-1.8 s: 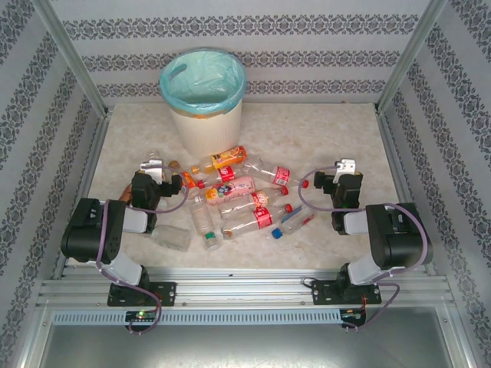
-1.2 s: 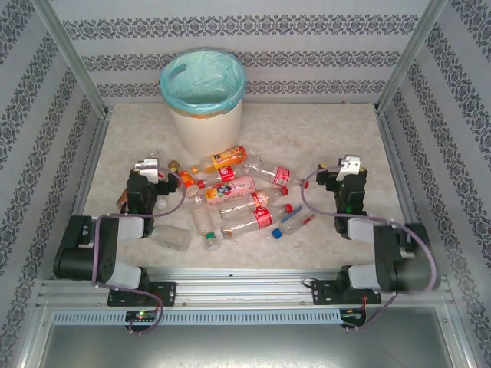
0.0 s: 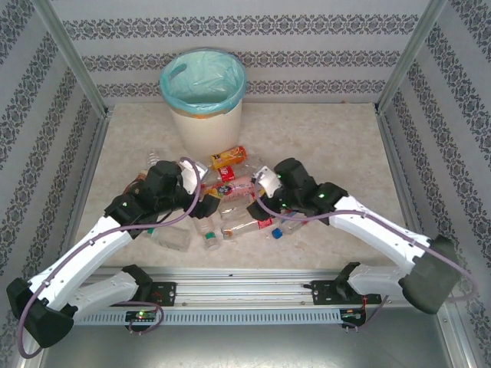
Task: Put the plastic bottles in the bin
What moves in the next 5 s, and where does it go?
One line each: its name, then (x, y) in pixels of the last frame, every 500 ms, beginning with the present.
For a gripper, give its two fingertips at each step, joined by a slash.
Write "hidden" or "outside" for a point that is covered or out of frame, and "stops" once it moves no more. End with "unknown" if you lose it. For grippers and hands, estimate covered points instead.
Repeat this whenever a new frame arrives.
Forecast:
clear bottle with green cap: (203, 221) (203, 221) (203, 221) (204, 219) (205, 220) (204, 212) (204, 172) (208, 92) (211, 91) (213, 89) hidden
robot's left gripper: (199, 183)/(218, 198) (147, 194)/(172, 193) (141, 209)/(166, 207) (141, 211)/(167, 209) (142, 210)/(169, 209) (141, 205)/(168, 206) (151, 175)/(179, 182) (173, 104)/(202, 111) (173, 95)/(195, 94) (184, 96)/(204, 94) (180, 95)/(201, 93)
robot's right gripper: (249, 207)/(262, 194) (206, 206)/(223, 198) (191, 215)/(209, 206) (188, 217)/(207, 207) (193, 219)/(209, 209) (192, 211)/(205, 204) (193, 156)/(207, 149) (194, 56)/(210, 50) (204, 68)/(218, 63) stops

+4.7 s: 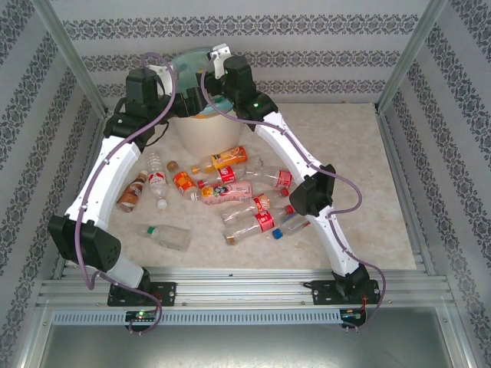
clear bottle with blue cap: (295, 222) (295, 222) (295, 222) (295, 222) (295, 222) (295, 222) (295, 222) (295, 222) (297, 225) (305, 222) (280, 165)
robot's left gripper: (183, 96)/(204, 94) (179, 95)/(199, 93) (176, 98)/(195, 96) (217, 147)/(235, 163) (250, 204)/(260, 226) (257, 219)/(263, 245) (257, 220)/(263, 246) (258, 221)/(264, 247) (257, 220)/(264, 246) (256, 209)/(265, 236) (233, 139)/(255, 160)
robot's right gripper: (203, 72)/(221, 65) (200, 70)/(219, 63) (201, 59)/(221, 51) (272, 121)/(294, 116) (300, 200)/(321, 206) (303, 208)/(322, 218) (301, 207)/(318, 219) (302, 205)/(316, 219) (305, 211)/(316, 224) (315, 206)/(326, 216) (302, 148)/(317, 153)

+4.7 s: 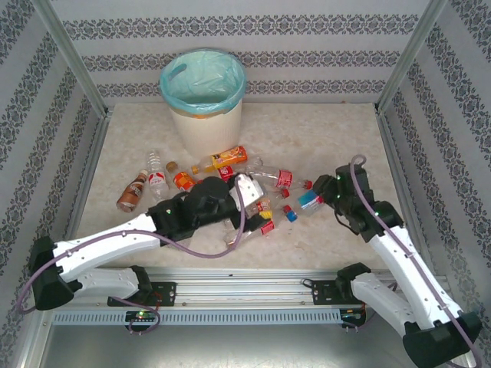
clear bottle with blue cap: (308, 202) (255, 132) (212, 79) (207, 84) (209, 94) hidden hidden hidden hidden hidden hidden
robot's left gripper: (255, 184)/(270, 211) (208, 112)/(234, 125) (164, 96)/(185, 95) (168, 106)/(186, 103) (167, 105)/(186, 102) (167, 105)/(186, 103) (167, 105)/(185, 103) (160, 125)/(181, 126) (160, 217)/(176, 205) (158, 247)/(175, 229) (161, 244)/(178, 227)
robot's right gripper: (320, 184)/(333, 193) (257, 113)/(275, 113) (206, 50)/(225, 46) (200, 67)/(216, 61) (195, 68)/(217, 61) (194, 68)/(215, 62) (193, 71)/(212, 65) (219, 94)/(238, 85) (222, 178)/(237, 169) (229, 182)/(245, 172) (226, 187)/(241, 178)

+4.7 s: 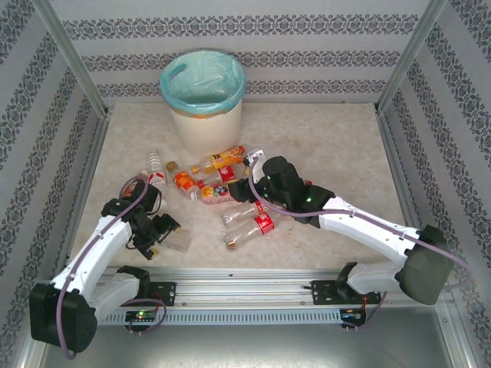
clear bottle with green cap: (168, 237) (164, 232) (161, 227) (145, 192) (167, 84) (197, 67) (207, 74) (210, 82) hidden hidden hidden
robot's left gripper: (158, 251)/(176, 232) (161, 243)/(178, 226) (165, 239)/(178, 228) (145, 214)/(158, 204) (157, 105)/(173, 101) (195, 63)/(209, 64) (201, 79)/(214, 81) (202, 95)/(219, 97) (201, 95)/(220, 97) (201, 91)/(220, 93) (188, 60)/(209, 62)
robot's right gripper: (230, 183)/(246, 173) (225, 189)/(240, 180) (222, 193)/(237, 185) (224, 189)/(239, 181) (229, 179)/(244, 170) (235, 181)/(250, 173) (224, 163)/(240, 159) (228, 161)/(245, 158) (229, 163)/(246, 160) (230, 163)/(247, 160) (235, 161)/(253, 157)

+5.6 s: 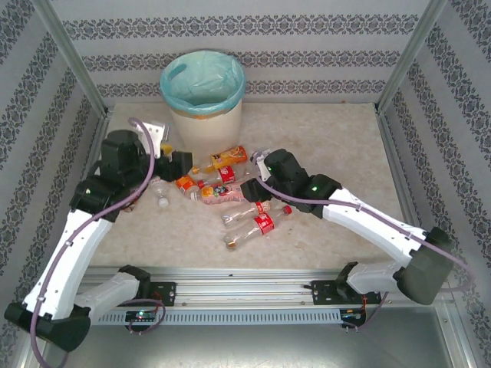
small brown coffee bottle: (132, 193) (132, 193) (132, 193) (135, 194) (137, 196) (128, 187) (145, 152) (173, 109) (197, 72) hidden hidden
robot's left gripper: (172, 148)/(192, 154) (148, 175)/(168, 172) (115, 188)/(134, 178) (124, 197)/(143, 189) (130, 201)/(146, 195) (125, 198)/(140, 193) (107, 153)/(122, 147) (149, 95)/(164, 94) (189, 78)/(203, 79) (188, 75)/(209, 77) (189, 77)/(210, 79)
robot's right gripper: (245, 186)/(260, 179) (209, 194)/(222, 185) (190, 209)/(203, 199) (193, 211)/(206, 200) (188, 211)/(202, 200) (188, 211)/(202, 200) (191, 188)/(206, 178) (207, 138)/(224, 132) (212, 129)/(229, 125) (215, 130)/(232, 126) (218, 132)/(235, 128)

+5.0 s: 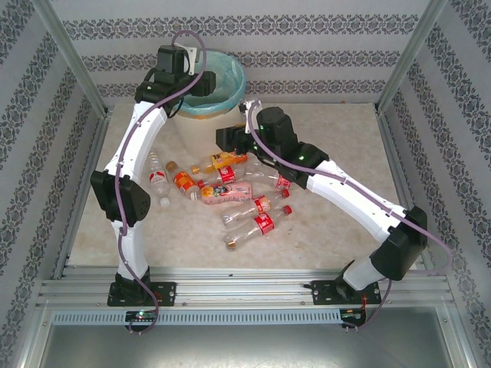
cola bottle with red cap: (256, 228) (256, 228) (256, 228) (256, 228) (256, 228) (261, 229) (264, 221) (265, 185) (264, 150) (237, 110) (211, 70)
robot's left gripper: (189, 77)/(210, 79) (185, 73)/(207, 77) (197, 155)/(216, 166) (246, 203)/(259, 218) (261, 216)/(272, 229) (266, 217)/(278, 230) (265, 222)/(275, 235) (273, 199)/(285, 212) (263, 142)/(277, 156) (230, 69)/(248, 78) (198, 45)/(214, 49)
robot's right gripper: (218, 132)/(235, 128) (224, 138)/(241, 133) (254, 181)/(270, 176) (309, 195)/(326, 198) (305, 218)/(319, 224) (305, 224)/(319, 231) (305, 224)/(318, 230) (309, 211)/(322, 216) (286, 183)/(300, 183) (257, 132)/(272, 128) (229, 123)/(244, 119)

